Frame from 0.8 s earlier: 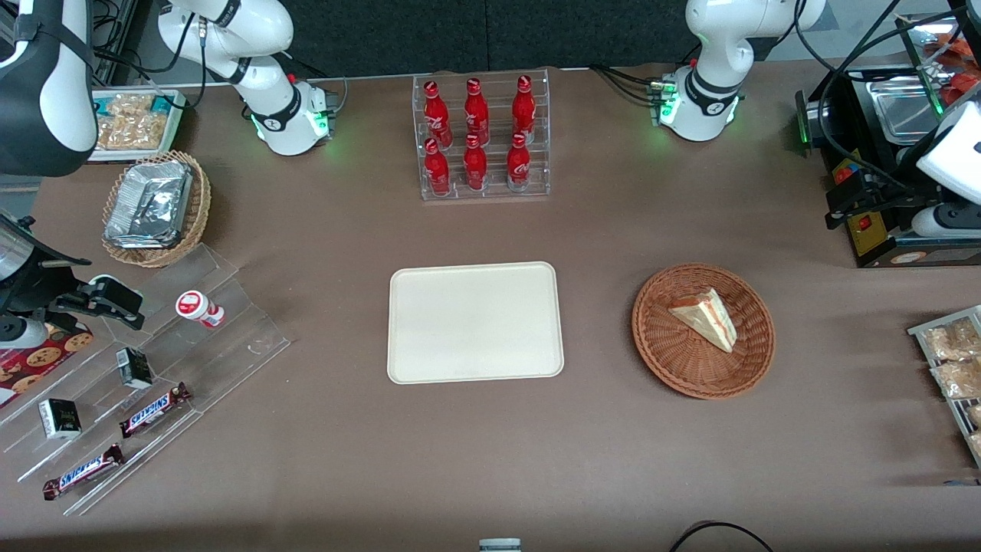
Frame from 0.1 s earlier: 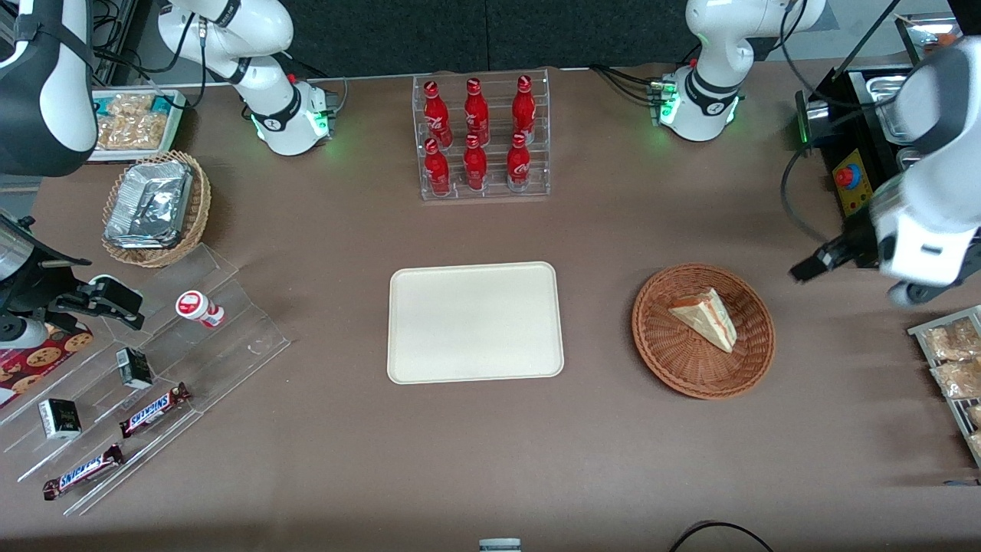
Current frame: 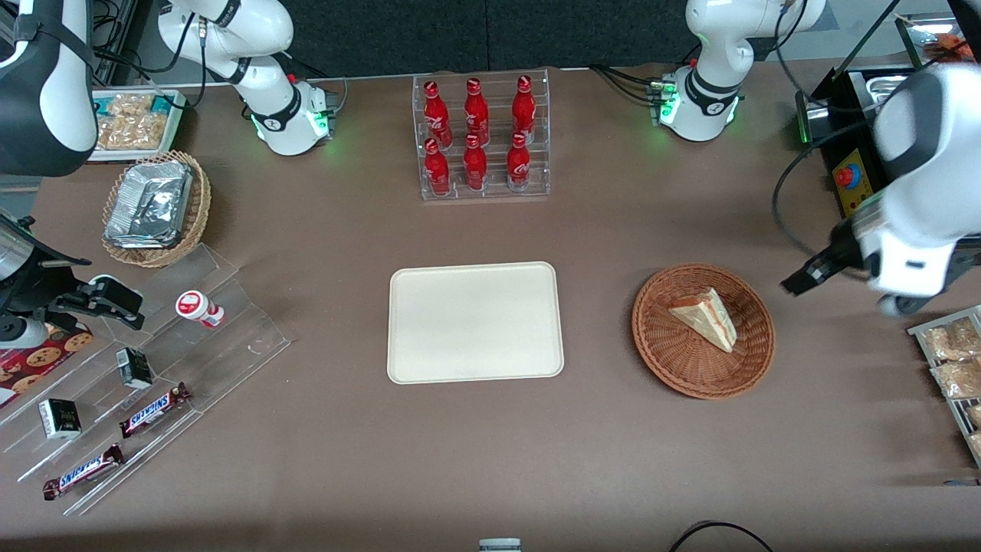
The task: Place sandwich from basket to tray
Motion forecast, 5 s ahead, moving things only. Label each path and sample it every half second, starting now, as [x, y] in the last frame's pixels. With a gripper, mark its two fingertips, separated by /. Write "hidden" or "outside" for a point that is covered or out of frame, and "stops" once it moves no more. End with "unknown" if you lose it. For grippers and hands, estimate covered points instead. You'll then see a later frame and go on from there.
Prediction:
triangular sandwich: [707, 317] [707, 317] [707, 317] [670, 322] [630, 326] [589, 329] [537, 327] [485, 325] [474, 325] stops
gripper: [787, 286]/[827, 256] [727, 326]/[749, 290] [699, 328]/[718, 295] [697, 325]/[709, 305] [690, 327]/[701, 317] [566, 313]/[575, 310] [469, 307]/[477, 307] [472, 316]/[481, 315] [464, 314]/[503, 308] [580, 314]/[629, 307] [744, 266]/[797, 265]

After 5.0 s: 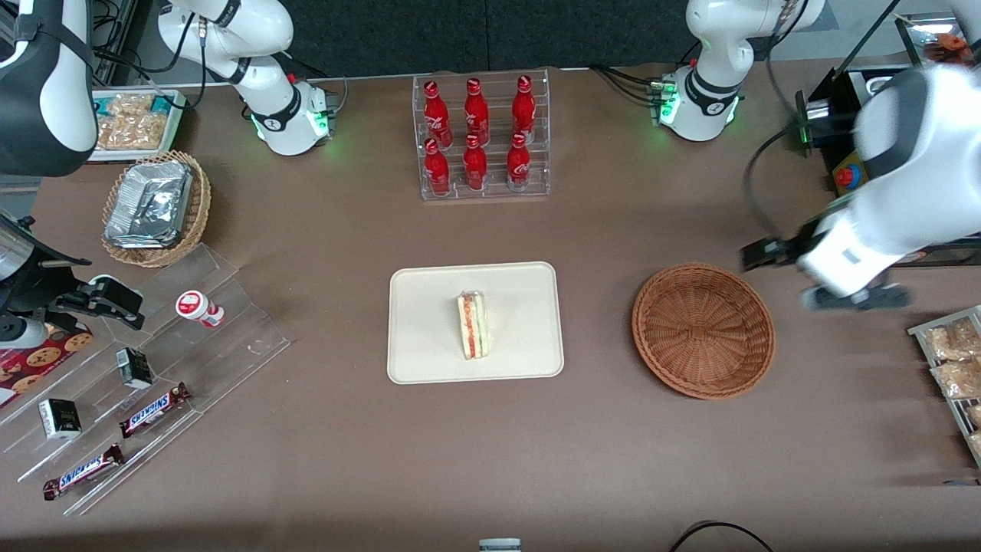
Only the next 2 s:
gripper: [747, 265]/[800, 263] [814, 197]/[877, 195] [824, 199]/[889, 196] [816, 201]/[881, 199] [820, 207]/[884, 204]

